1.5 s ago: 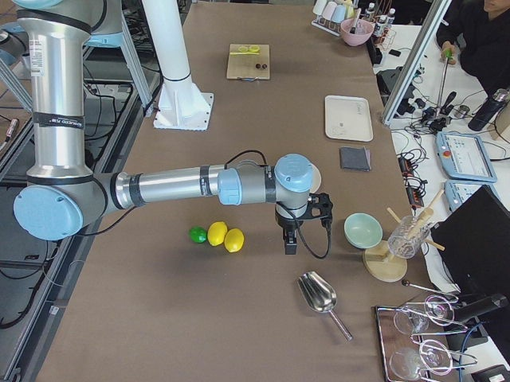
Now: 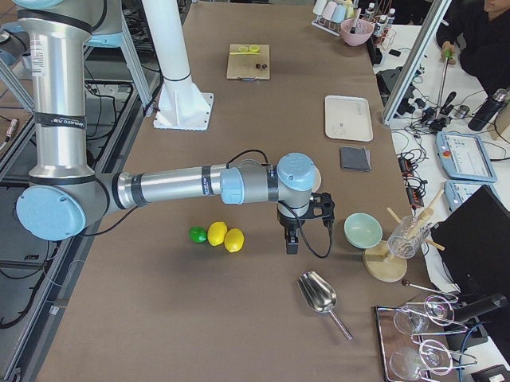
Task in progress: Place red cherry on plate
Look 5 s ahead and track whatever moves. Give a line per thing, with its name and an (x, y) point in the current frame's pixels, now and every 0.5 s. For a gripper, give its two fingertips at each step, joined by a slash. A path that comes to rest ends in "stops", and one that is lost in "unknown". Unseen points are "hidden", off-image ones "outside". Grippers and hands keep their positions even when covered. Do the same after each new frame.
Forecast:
round cream plate: (297, 178) (297, 178) (297, 178) (297, 178) (297, 178) (297, 178) (297, 178) (297, 178) (297, 178) (299, 170) (304, 152)
robot's right gripper: (288, 223)/(290, 250) (292, 219)/(293, 245) (295, 217)/(297, 244) (309, 214)/(311, 240) (315, 206)/(318, 231) (320, 174)/(325, 196) (309, 164)/(314, 183) (295, 179)/(300, 197) (291, 184)/(294, 201) (293, 192)/(294, 196) (303, 183)/(303, 184)

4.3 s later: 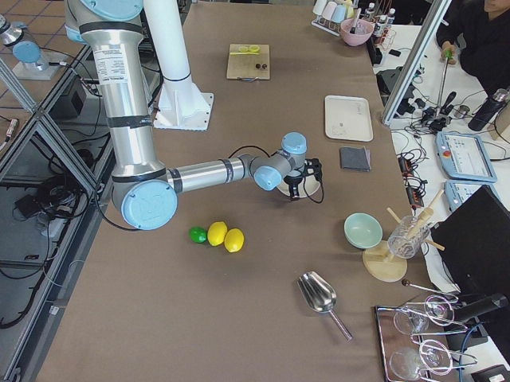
round cream plate: (297, 178) (302, 160) (307, 142) (305, 127) (296, 116) (288, 107) stops
robot's left gripper: outside outside outside outside outside outside outside (297, 6)/(298, 10) (286, 24)/(286, 31) (273, 39)/(271, 48) (263, 55)/(260, 64)
robot's right gripper: (291, 189)/(294, 201) (297, 189)/(297, 191) (309, 168)/(309, 169) (302, 134)/(302, 135) (293, 118)/(293, 118) (290, 117)/(290, 118) (292, 112)/(293, 122) (308, 125)/(310, 142) (319, 153)/(323, 172) (320, 168)/(325, 188) (319, 175)/(325, 195)

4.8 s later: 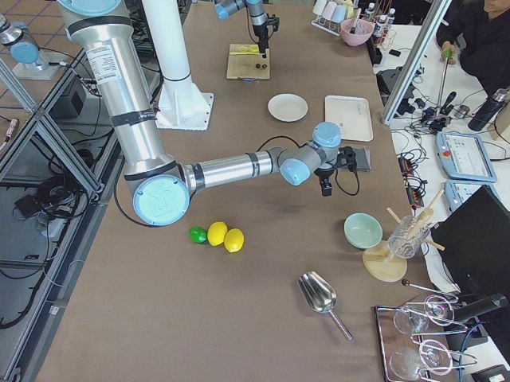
dark red cherry: (258, 66) (258, 66) (258, 66) (258, 66) (258, 66) (258, 66) (266, 69) (276, 73) (283, 82) (280, 99) (282, 105)
dark red cherry: (265, 66) (265, 66) (265, 66) (265, 66) (265, 66) (265, 66) (273, 69) (283, 74) (290, 83) (287, 100) (289, 106)
robot's left gripper: (266, 51)/(263, 60) (260, 60)/(257, 68) (259, 61)/(256, 67) (258, 64)/(257, 67) (258, 64)/(257, 67) (258, 65)/(258, 67) (262, 62)/(262, 63) (275, 63)/(275, 64) (284, 81)/(284, 82) (280, 103)/(280, 103) (285, 109)/(285, 110)

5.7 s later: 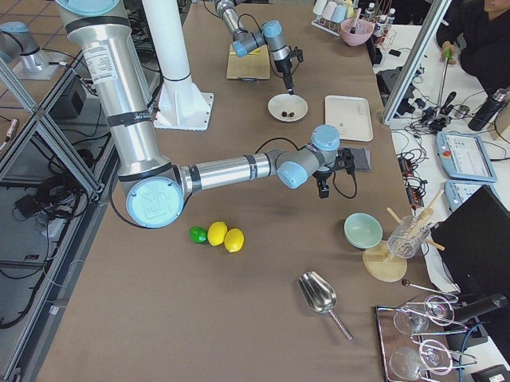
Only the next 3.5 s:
robot's left gripper: (291, 90)/(291, 95) (316, 48)/(316, 57) (317, 19)/(319, 29) outside/(309, 8) outside outside stops
robot's right gripper: (317, 175)/(322, 195) (319, 190)/(325, 211) (320, 229)/(328, 254) (314, 258)/(322, 288) (304, 266)/(310, 298) (308, 256)/(312, 285) (310, 249)/(314, 278) (311, 247)/(315, 276)

